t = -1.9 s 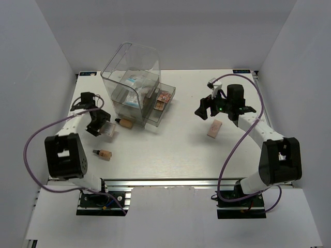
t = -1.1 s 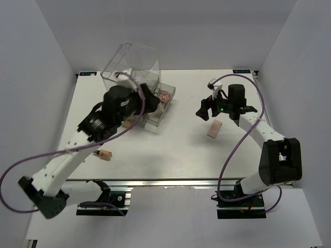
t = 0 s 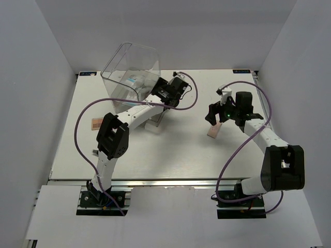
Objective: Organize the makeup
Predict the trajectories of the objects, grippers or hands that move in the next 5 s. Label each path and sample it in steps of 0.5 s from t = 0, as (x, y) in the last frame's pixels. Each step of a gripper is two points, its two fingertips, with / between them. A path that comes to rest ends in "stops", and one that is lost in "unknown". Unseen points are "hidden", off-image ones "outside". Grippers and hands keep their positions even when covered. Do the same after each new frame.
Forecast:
pink rectangular palette: (215, 129) (215, 129) (215, 129) (214, 128) (196, 105) (168, 97) (156, 104) stops
robot's left gripper: (151, 93)/(163, 99) (150, 94)/(164, 100) (142, 92)/(161, 93) (104, 112)/(118, 102) (96, 128)/(105, 114) (97, 128)/(105, 114) (101, 132)/(107, 117) (99, 131)/(106, 117) (97, 130)/(102, 116) (94, 130)/(98, 118) (95, 132)/(99, 121)
robot's right gripper: (206, 118)/(218, 111) (210, 121)/(224, 122) (208, 129)/(223, 130) (211, 127)/(220, 128) (195, 106)/(202, 104) (157, 91)/(164, 93) (155, 94)/(165, 98) (179, 104)/(189, 93) (189, 106)/(199, 97) (192, 106)/(203, 97) (193, 107)/(204, 98)

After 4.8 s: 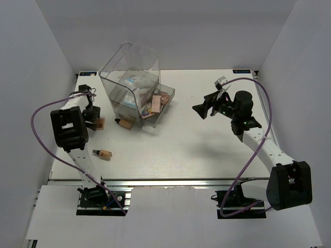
clear upper drawer: (156, 104) (156, 104) (156, 104) (156, 104) (156, 104) (156, 104) (156, 104) (155, 104) (152, 103) (146, 100) (142, 98)
pink rectangular palette: (156, 104) (156, 104) (156, 104) (156, 104) hidden (156, 105) (156, 106) (156, 106) (154, 106) (149, 104) (146, 103)
square brown blush compact: (98, 123) (101, 123) (120, 125) (137, 115) hidden (159, 103) (158, 104) (157, 104) (155, 104) (151, 102) (147, 101)
robot's left gripper: (94, 130)/(98, 119) (95, 128)/(101, 116) (112, 123)/(121, 117) (151, 108)/(163, 110) (162, 91)/(175, 96) (152, 94)/(164, 99) (152, 95)/(166, 101) (159, 66)/(159, 66) (124, 61)/(126, 61) (118, 73)/(121, 72) (112, 79)/(120, 75)
robot's right gripper: (193, 106)/(204, 97) (194, 107)/(205, 99) (193, 108)/(204, 100) (194, 106)/(205, 98) (198, 105)/(210, 97) (199, 109)/(211, 101) (198, 110)/(209, 103) (182, 106)/(182, 106) (170, 107)/(170, 107) (162, 111)/(162, 111) (151, 103)/(153, 103)

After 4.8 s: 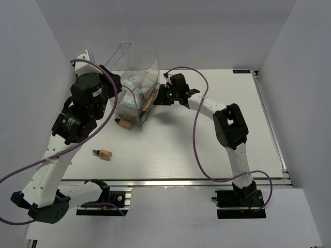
clear lower drawer: (138, 103) (138, 103) (138, 103) (141, 104) (144, 105) (149, 107) (154, 109) stops
robot's left gripper: (114, 77)/(118, 75) (107, 88)/(124, 80) (106, 97)/(123, 88) (106, 99)/(122, 89) (110, 115)/(123, 104) (114, 132)/(121, 121) (119, 134)/(125, 122) (123, 132)/(127, 121) (123, 130)/(126, 121) (120, 131)/(125, 120) (121, 132)/(127, 122)
robot's right gripper: (153, 104)/(155, 104) (150, 104)/(153, 105) (148, 104)/(152, 105) (148, 106)/(150, 107) (149, 105)/(149, 106) (163, 109)/(163, 109) (166, 111)/(169, 114) (173, 110)/(176, 112) stops

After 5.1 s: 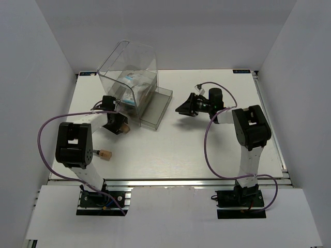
tan foundation bottle with black cap: (122, 126) (122, 126) (143, 131) (155, 132) hidden (159, 106) stops
labeled foundation pump bottle: (103, 153) (103, 153) hidden hidden (103, 153) (103, 153) hidden (103, 153) (103, 153) (104, 154) (119, 153)
robot's left gripper: (121, 131)/(126, 124) (122, 130)/(125, 125) (144, 134)/(149, 133) (157, 125)/(163, 127) (153, 102)/(159, 104) (153, 101)/(164, 104) (159, 85)/(171, 87) (143, 67)/(158, 66) (122, 79)/(139, 76) (116, 82)/(135, 79) (112, 87)/(130, 82)
robot's right gripper: (176, 110)/(179, 112) (177, 110)/(180, 112) (180, 113)/(183, 112) (192, 108)/(192, 108) (194, 113)/(195, 112) (192, 118)/(197, 112) (186, 140)/(185, 124) (134, 162)/(131, 149) (101, 160)/(107, 147) (104, 158)/(107, 151) (120, 160)/(121, 153)

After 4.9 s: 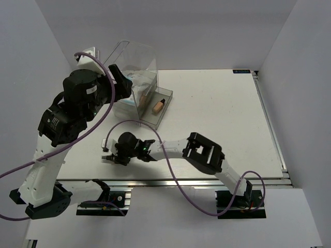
clear lower drawer: (155, 107) (155, 107) (155, 107) (155, 107) (155, 107) (155, 107) (155, 107) (155, 107) (154, 107) (153, 107) (144, 104)
tan foundation bottle with black cap: (159, 106) (159, 106) (159, 106) (159, 106) hidden hidden (159, 104) (159, 104) (159, 104) (158, 104) (150, 102)
labeled foundation pump bottle: (111, 159) (157, 128) (164, 116) (159, 112) (152, 112) (152, 117) (151, 120) (151, 120) (150, 120) (150, 119) (140, 116)
robot's left gripper: (112, 85)/(131, 81) (114, 97)/(131, 91) (120, 105)/(135, 98) (117, 109)/(131, 101) (116, 110)/(130, 102) (115, 111)/(129, 102) (119, 109)/(123, 107) (124, 114)/(124, 114) (128, 120)/(128, 120) (128, 123)/(128, 123) (127, 124)/(127, 124)
robot's right gripper: (115, 161)/(116, 154) (161, 132)/(162, 124) (167, 119)/(167, 113) (161, 114)/(161, 107) (155, 115)/(155, 108) (153, 119)/(154, 106) (159, 105)/(159, 105) (180, 104)/(180, 104) (182, 107)/(182, 107) (168, 107)/(168, 107) (156, 105)/(156, 105)

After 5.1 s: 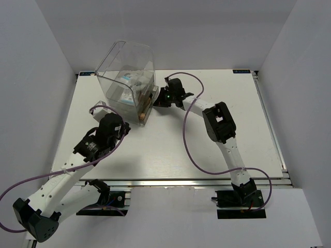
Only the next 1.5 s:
clear lower drawer: (142, 103) (135, 100) (133, 97) (133, 97)
tan foundation bottle with black cap: (148, 101) (142, 98) hidden hidden
robot's left gripper: (127, 123)/(127, 123) (127, 124)/(129, 122) (123, 122)/(137, 113) (131, 117)/(145, 111)
robot's right gripper: (153, 105)/(153, 105) (147, 106)/(148, 107) (174, 106)/(185, 103) (191, 99)/(204, 92)

